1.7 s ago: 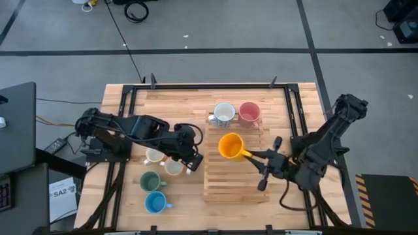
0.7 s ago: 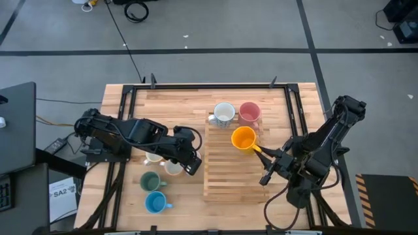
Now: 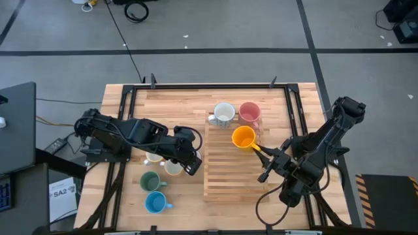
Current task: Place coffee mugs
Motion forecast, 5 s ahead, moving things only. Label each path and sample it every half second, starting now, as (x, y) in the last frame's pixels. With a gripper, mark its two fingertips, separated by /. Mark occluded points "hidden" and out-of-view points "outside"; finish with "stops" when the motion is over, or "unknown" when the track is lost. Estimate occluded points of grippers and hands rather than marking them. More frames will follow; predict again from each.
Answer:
robot's right gripper: (254, 147)/(256, 146) (255, 147)/(256, 145) (251, 152)/(253, 149) (250, 151)/(252, 148) (250, 154)/(253, 148) (254, 158)/(256, 149) (255, 147)/(256, 136) (244, 135)/(244, 125) (250, 132)/(254, 125) (245, 138)/(248, 131) (246, 133)/(250, 126)

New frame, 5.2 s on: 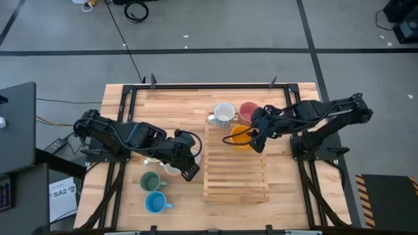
robot's right gripper: (247, 134)/(251, 127) (248, 134)/(251, 129) (249, 132)/(249, 132) (251, 132)/(251, 132) (255, 130)/(255, 130) stops

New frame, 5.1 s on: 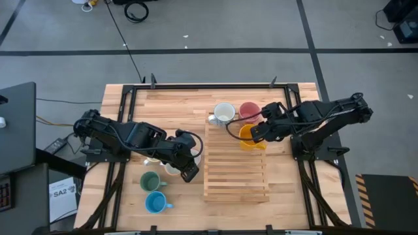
robot's left gripper: (194, 162)/(196, 165) (186, 168)/(187, 170) (173, 180)/(174, 183) (152, 173)/(155, 177) (148, 160)/(151, 170) (140, 155)/(145, 162) (143, 157)/(148, 163) (145, 157)/(150, 164) (144, 158)/(149, 163) (145, 159)/(147, 162) (147, 160)/(148, 163)
robot's right gripper: (256, 129)/(260, 127) (263, 125)/(266, 124) (259, 140)/(261, 137) (256, 152)/(258, 149) stops

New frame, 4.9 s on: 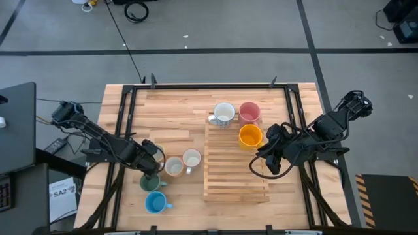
white mug with pink pattern: (156, 155) (160, 152) (169, 150) (187, 151) (200, 144) (212, 137) (218, 135) (220, 136) stops
robot's left gripper: (146, 161)/(148, 163) (148, 158)/(150, 160) (159, 158)/(161, 161) (181, 159)/(182, 162) (199, 154)/(201, 157) (202, 142)/(204, 145) (204, 143)/(206, 147) (205, 142)/(207, 145) (207, 141)/(209, 145) stops

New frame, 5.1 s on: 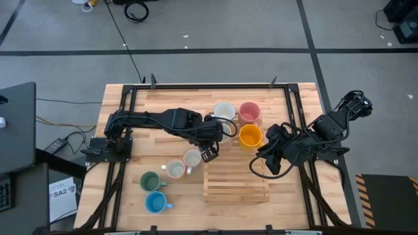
robot's left gripper: (208, 139)/(210, 143) (210, 138)/(213, 144) (210, 138)/(213, 144) (211, 138)/(212, 143) (210, 140)/(212, 144) (208, 137)/(210, 140) (207, 137)/(211, 142) (205, 135)/(210, 142) (193, 142)/(197, 150) (176, 165)/(177, 174) (157, 158)/(158, 166)

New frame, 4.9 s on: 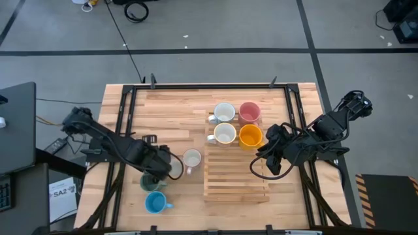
white mug with yellow pattern: (176, 169) (176, 169) (176, 169) (175, 169) (175, 169) (174, 168) (177, 166) (189, 165) (212, 170) (221, 159) (221, 156)
robot's left gripper: (157, 157)/(157, 165) (163, 163)/(163, 171) (165, 165)/(165, 173) (165, 166)/(165, 173) (165, 167)/(165, 171) (161, 166)/(162, 170) (161, 165)/(162, 168) (175, 167)/(176, 170) (199, 170)/(200, 174) (209, 162)/(210, 165) (209, 157)/(210, 160)

